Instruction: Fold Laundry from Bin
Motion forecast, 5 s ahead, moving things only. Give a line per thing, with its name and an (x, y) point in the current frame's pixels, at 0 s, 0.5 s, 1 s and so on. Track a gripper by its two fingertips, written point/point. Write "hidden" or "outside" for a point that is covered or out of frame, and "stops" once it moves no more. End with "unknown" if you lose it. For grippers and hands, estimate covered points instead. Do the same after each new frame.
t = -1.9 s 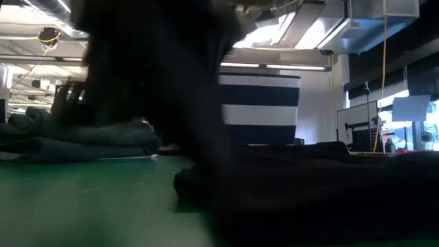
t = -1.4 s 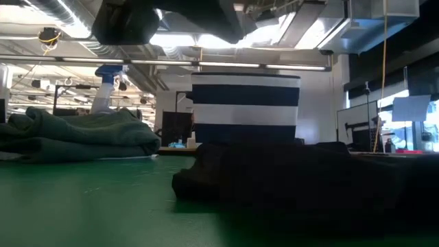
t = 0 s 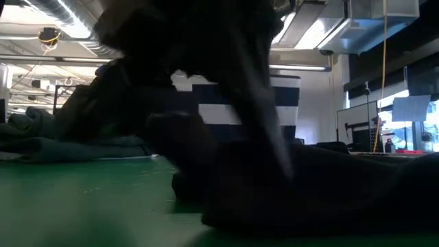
black garment: (322, 185) (316, 130) (295, 165) (288, 165) (288, 165) (288, 168) (292, 178) (290, 141) (288, 103) (259, 103) (260, 115)
robot's left gripper: (239, 190)/(282, 167) (230, 32)/(230, 31) (178, 115)/(179, 114) (150, 59)/(164, 24) outside (227, 126)/(216, 131) (198, 215)/outside (205, 233)/(204, 235) outside outside outside

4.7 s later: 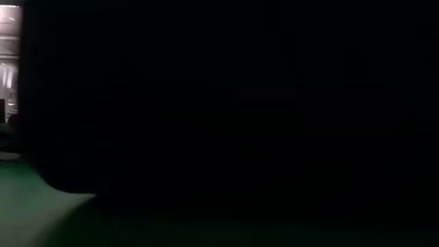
black garment: (247, 103) (268, 122) (282, 137) (284, 145) (287, 153) (289, 158) stops
robot's left gripper: outside (183, 38)/(183, 38) (190, 98)/(190, 98) (197, 114)/(198, 115) (196, 102)/(199, 102) (216, 119)/(219, 114) (200, 128)/(203, 123) (199, 127)/(204, 126) (201, 135)/(205, 134) (203, 135)/(206, 135) (203, 138)/(206, 138)
robot's right gripper: outside (339, 40)/(338, 40) (293, 98)/(293, 97) (288, 126)/(288, 126) (280, 115)/(284, 112) (275, 134)/(277, 138) (300, 167)/(301, 167) (282, 157)/(285, 158) stops

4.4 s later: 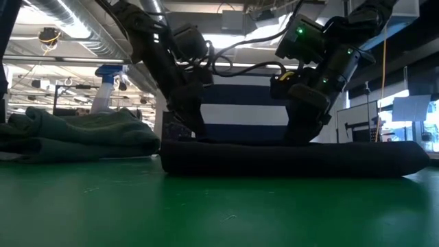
black garment: (292, 159) (292, 159) (292, 159) (292, 159) (292, 159) (292, 159) (292, 159) (292, 160) (292, 160) (276, 126) (261, 93)
robot's left gripper: (203, 134)/(206, 134) (204, 138)/(206, 137) (196, 141)/(197, 142) (209, 86)/(212, 82) (216, 58)/(217, 44) (197, 86)/(187, 71) (189, 149)/(183, 155) (184, 179)/(180, 189) (180, 186)/(180, 187) (161, 158)/(159, 158) outside
robot's right gripper: (281, 156)/(285, 158) (280, 156)/(284, 157) (280, 156)/(284, 157) (291, 111)/(290, 116) (320, 62)/(313, 76) (399, 100)/(369, 112) (374, 101)/(349, 109) (410, 159)/(375, 156) (398, 195)/(371, 183) (431, 185)/(426, 184) outside

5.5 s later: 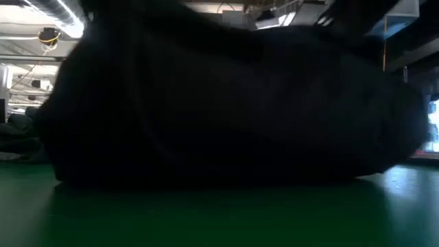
black garment: (230, 106) (195, 131) (161, 137) (145, 143) (144, 145) (143, 147) (143, 149) (144, 149) (144, 149) (167, 150) (191, 150)
robot's left gripper: (142, 16)/(141, 10) (113, 109)/(113, 108) (85, 127)/(87, 127) (70, 133)/(73, 134) (54, 95)/(64, 87) (89, 126)/(100, 120) (72, 155)/(82, 154) (108, 94)/(112, 85) (137, 117)/(141, 114) (119, 166)/(126, 164) (189, 123)/(204, 102)
robot's right gripper: (352, 50)/(351, 51) (265, 95)/(265, 96) (222, 111)/(223, 111) (201, 114)/(205, 116) (209, 112)/(219, 114) (193, 132)/(201, 135) (197, 157)/(205, 156) (214, 95)/(220, 99) (254, 115)/(255, 119) (310, 143)/(310, 151) (327, 113)/(325, 134)

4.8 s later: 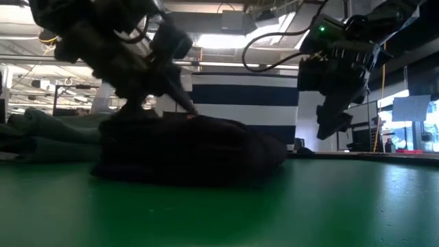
black garment: (191, 150) (191, 150) (191, 150) (191, 150) (191, 150) (191, 150) (192, 150) (193, 150) (194, 150) (201, 148) (195, 144)
robot's left gripper: (181, 138)/(196, 119) (163, 116)/(178, 101) (149, 143)/(163, 134) (153, 158)/(170, 148) (164, 160)/(175, 144) (160, 159)/(168, 137) (181, 150)/(190, 126) (179, 147)/(188, 122) (191, 161)/(203, 140) (200, 157)/(204, 151) (204, 142)/(205, 140)
robot's right gripper: (320, 124)/(318, 139) (304, 123)/(316, 148) (274, 140)/(296, 169) (263, 143)/(285, 172) (265, 143)/(285, 171) (266, 143)/(286, 172) (263, 140)/(282, 170) (260, 144)/(280, 174) (255, 143)/(275, 172) (252, 158)/(261, 171) (240, 148)/(241, 150)

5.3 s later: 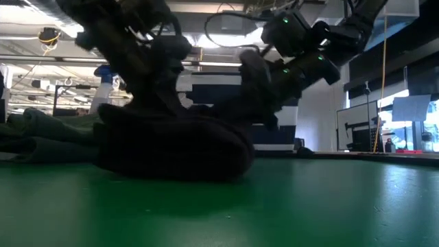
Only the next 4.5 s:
black garment: (174, 143) (121, 120) (69, 97) (66, 102) (71, 111) (75, 113) (79, 115) stops
robot's left gripper: (186, 125)/(187, 123) (136, 89)/(138, 87) (101, 75)/(102, 74) (86, 88)/(87, 88) (79, 93)/(82, 94) (117, 65)/(122, 59) (100, 116)/(109, 117) (129, 71)/(136, 67) (149, 42)/(155, 36) (157, 48)/(165, 42)
robot's right gripper: (220, 126)/(221, 127) (157, 98)/(159, 100) (124, 79)/(126, 82) (123, 88)/(124, 91) (123, 97)/(130, 106) (123, 101)/(135, 115) (136, 104)/(148, 113) (187, 44)/(196, 52) (255, 31)/(262, 35) (256, 47)/(264, 50)

